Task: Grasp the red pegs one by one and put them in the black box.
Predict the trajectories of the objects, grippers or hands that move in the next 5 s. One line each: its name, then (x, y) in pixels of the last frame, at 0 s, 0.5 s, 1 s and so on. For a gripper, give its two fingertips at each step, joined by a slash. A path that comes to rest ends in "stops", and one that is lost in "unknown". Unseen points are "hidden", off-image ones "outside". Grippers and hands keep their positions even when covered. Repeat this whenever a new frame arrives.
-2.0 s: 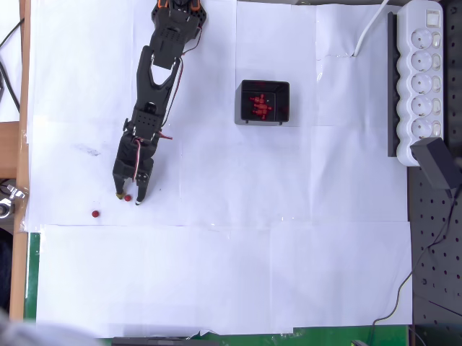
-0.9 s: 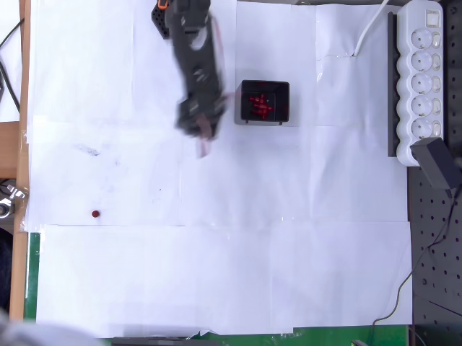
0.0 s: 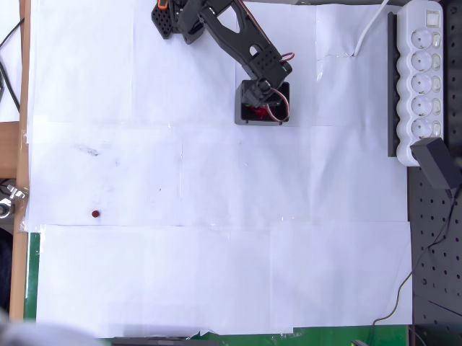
small red peg: (95, 214) (95, 214) (95, 214) (95, 214) (95, 214) (95, 214) (94, 214) (92, 213) hidden (243, 120) (255, 105)
black robot gripper: (249, 105)/(266, 101) (214, 135)/(235, 130) (121, 161)/(139, 169) (97, 192)/(113, 201) (92, 202)/(107, 211) (88, 209)/(103, 218) (87, 211)/(100, 218) (99, 194)/(108, 199) (147, 153)/(156, 156) (237, 119)/(249, 117) (233, 103)/(249, 102)

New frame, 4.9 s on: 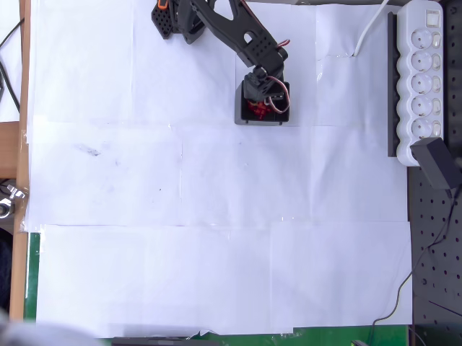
black robot gripper: (250, 101)/(266, 98) (185, 108)/(203, 112) (178, 94)/(190, 97) (175, 81)/(182, 82) stops

